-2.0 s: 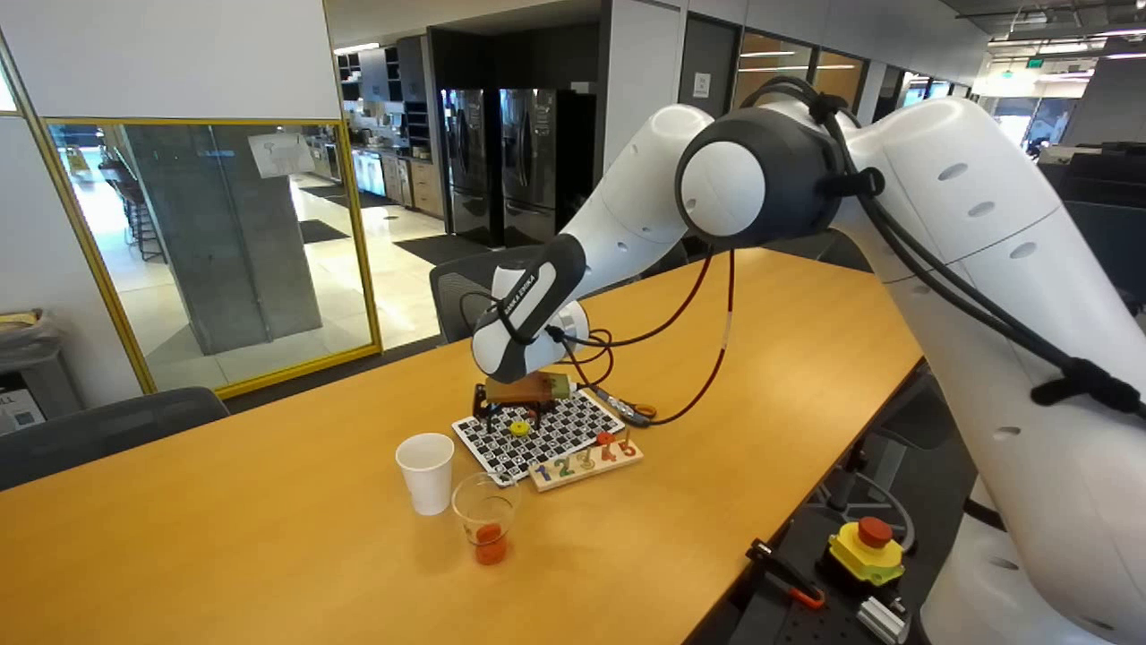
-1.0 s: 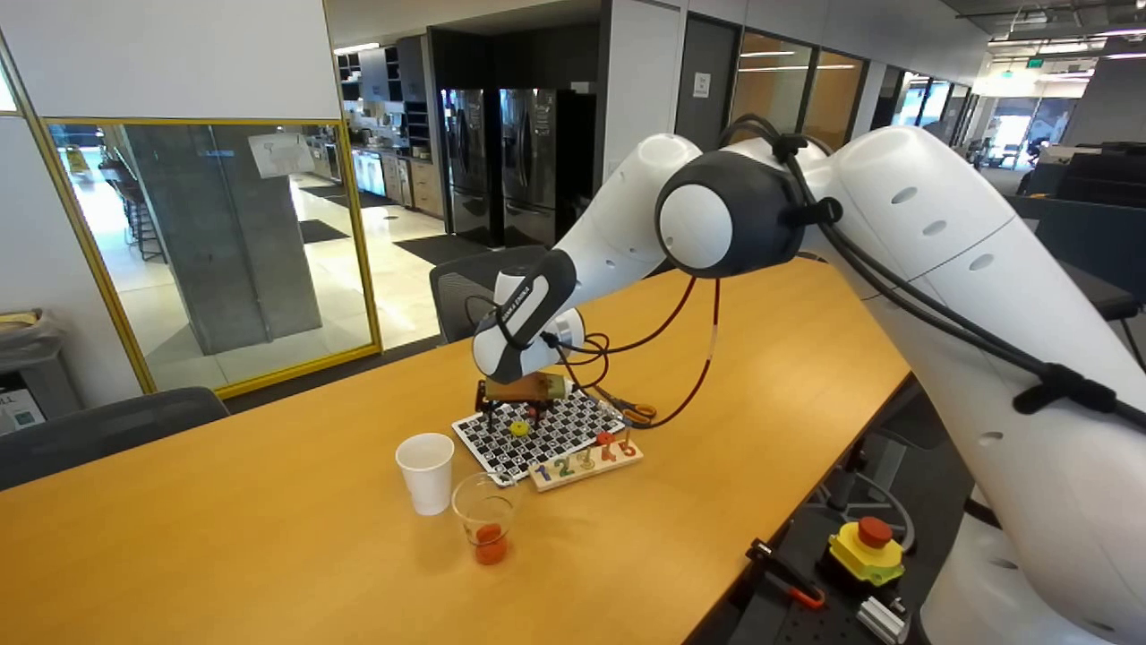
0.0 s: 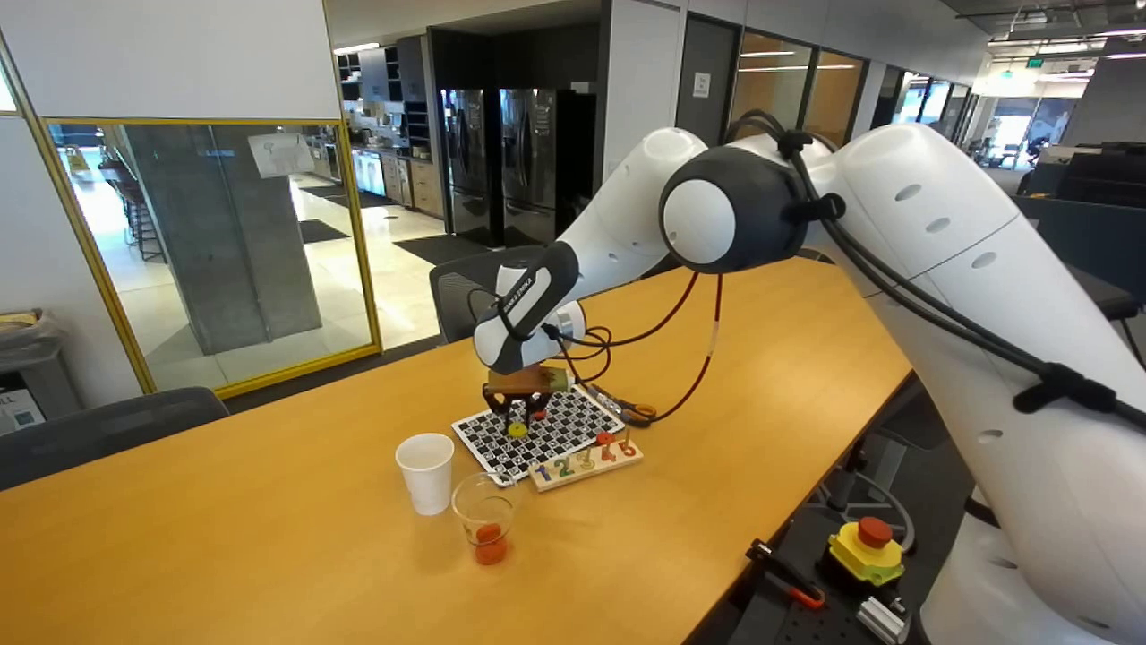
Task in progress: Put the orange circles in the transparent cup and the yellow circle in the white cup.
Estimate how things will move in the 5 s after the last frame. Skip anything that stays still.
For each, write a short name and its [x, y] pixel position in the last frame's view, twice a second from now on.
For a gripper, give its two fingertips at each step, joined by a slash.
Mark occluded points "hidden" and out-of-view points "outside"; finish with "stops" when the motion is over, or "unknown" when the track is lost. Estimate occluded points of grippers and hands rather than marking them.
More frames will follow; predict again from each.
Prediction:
yellow circle: [518, 430] [488, 417] [444, 416] [420, 434] [424, 444] hidden hidden hidden hidden hidden hidden
gripper: [527, 424]/[510, 425] [500, 409]/[482, 410] [449, 408]/[428, 411] [429, 427]/[408, 431] [434, 435]/[413, 441] [447, 434]/[409, 444] [472, 410]/[422, 420] [522, 389]/[476, 395] [554, 402]/[510, 407] [556, 410]/[514, 414] [560, 405]/[519, 409]

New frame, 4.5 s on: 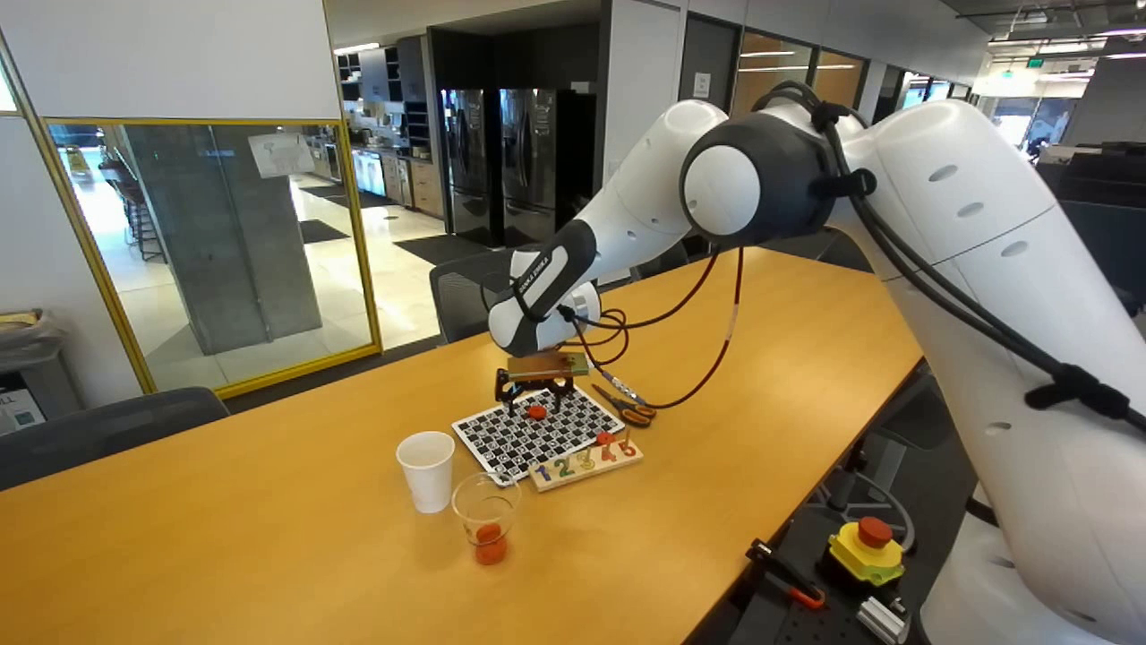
orange circle: [535, 412] [535, 412] [535, 412] [535, 412] [535, 412] [535, 412] [520, 416] [504, 420] [487, 425] [490, 446] [492, 468]
gripper: [556, 410]/[514, 414] [559, 406]/[519, 410] [559, 406]/[519, 410] [555, 408]/[516, 412] [556, 409]/[517, 413] [552, 411]/[522, 414] [542, 413]/[524, 415] [517, 410]/[498, 413] [497, 421]/[477, 428] [501, 458]/[482, 469] [504, 482]/[487, 495]

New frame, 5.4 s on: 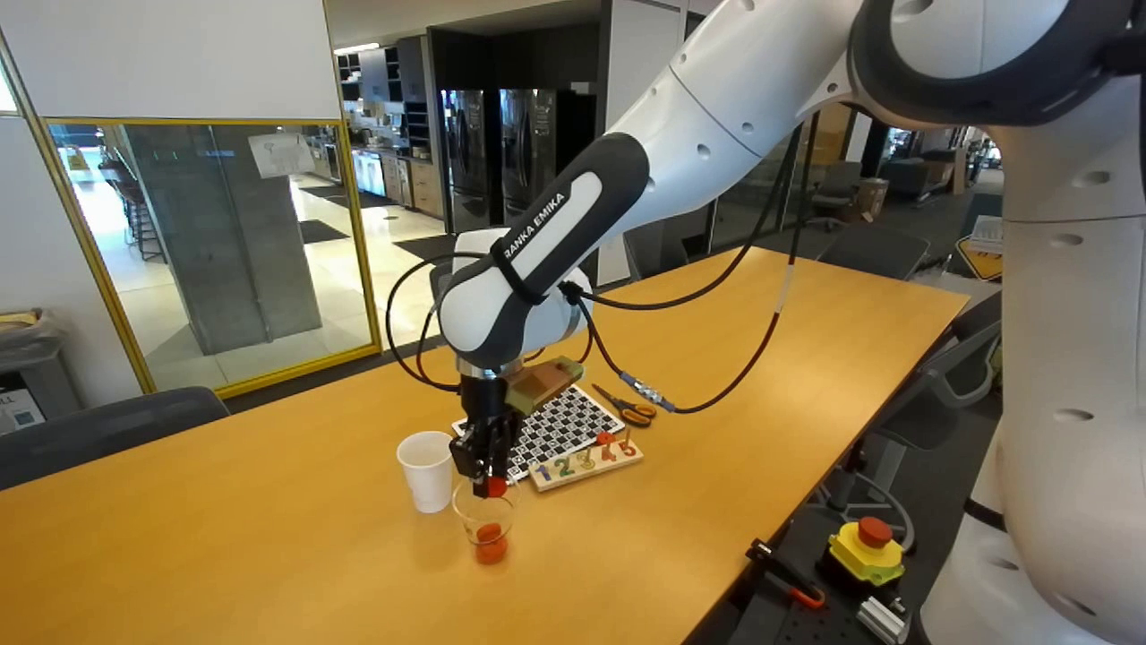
orange circle: [494, 486] [489, 511] [485, 534] stops
gripper: [500, 480]/[484, 494] [507, 452]/[473, 479] [533, 398]/[491, 417] [597, 387]/[555, 400] [624, 415]/[582, 423] [622, 431]/[582, 435] stops

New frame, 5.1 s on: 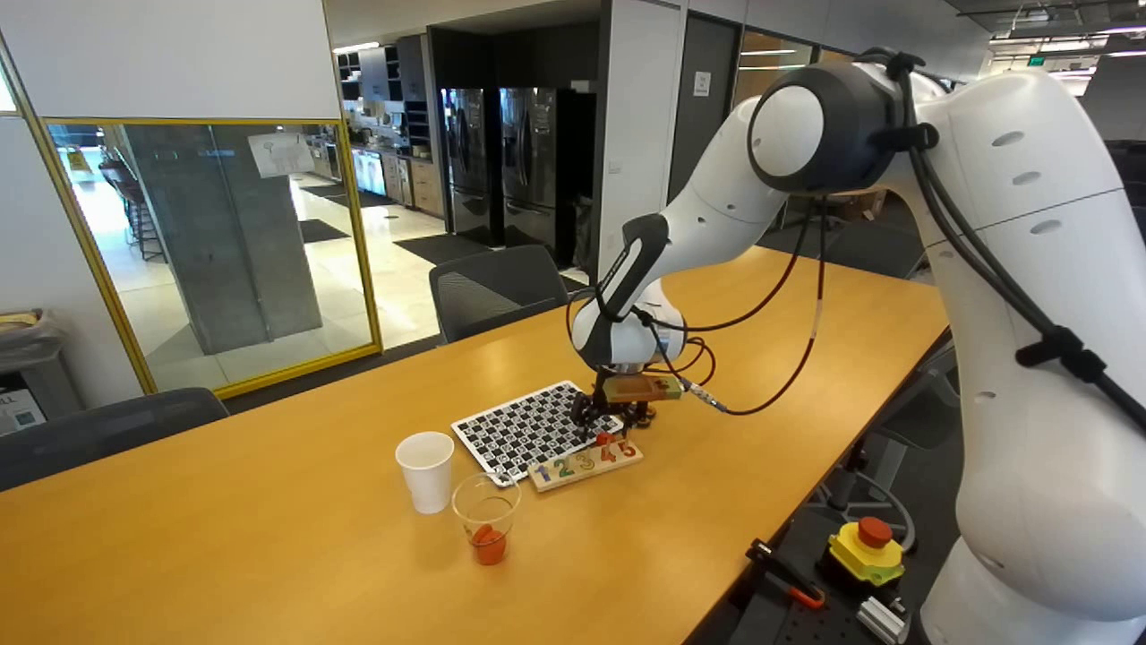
orange circle: [603, 439] [603, 439] [603, 439] [603, 439] [599, 434] [593, 428] [571, 429] [524, 438] [504, 461] [495, 479] [496, 520]
gripper: [624, 437]/[585, 440] [625, 439]/[585, 442] [625, 440]/[585, 443] [624, 440]/[586, 443] [609, 441]/[592, 442] [608, 437]/[590, 439] [582, 418]/[564, 421] [532, 434]/[514, 442] [506, 455]/[489, 466] [500, 474]/[484, 487] [503, 480]/[485, 495]

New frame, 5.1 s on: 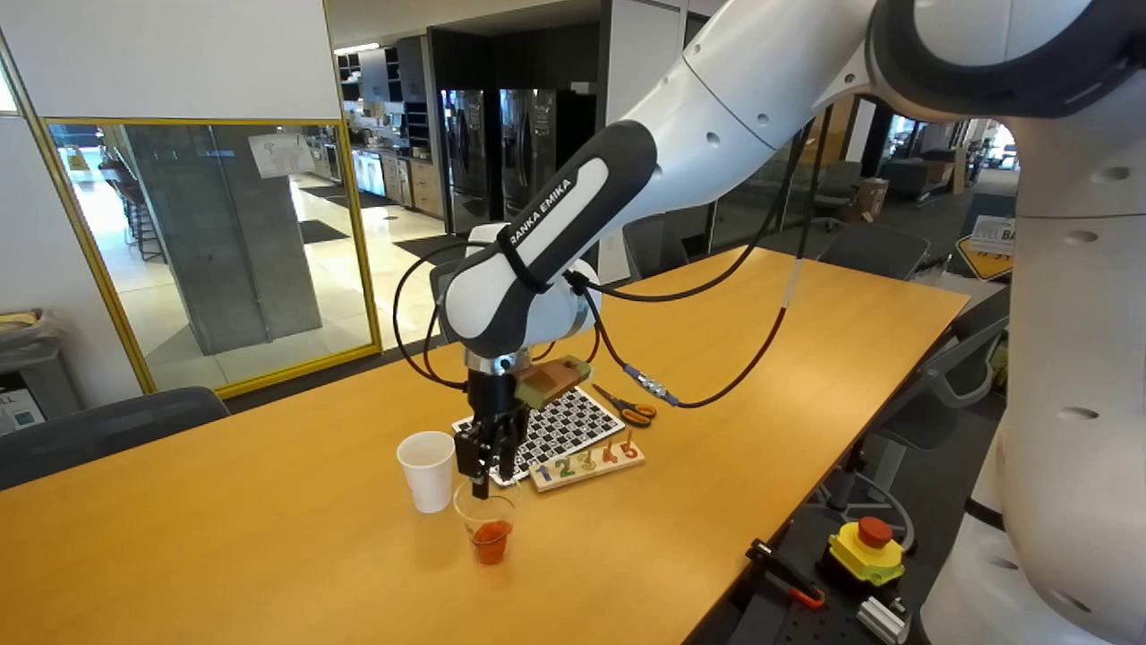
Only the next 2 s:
gripper: [507, 476]/[483, 495] [535, 440]/[500, 468] [613, 396]/[575, 426] [690, 379]/[654, 412] [775, 359]/[744, 391]

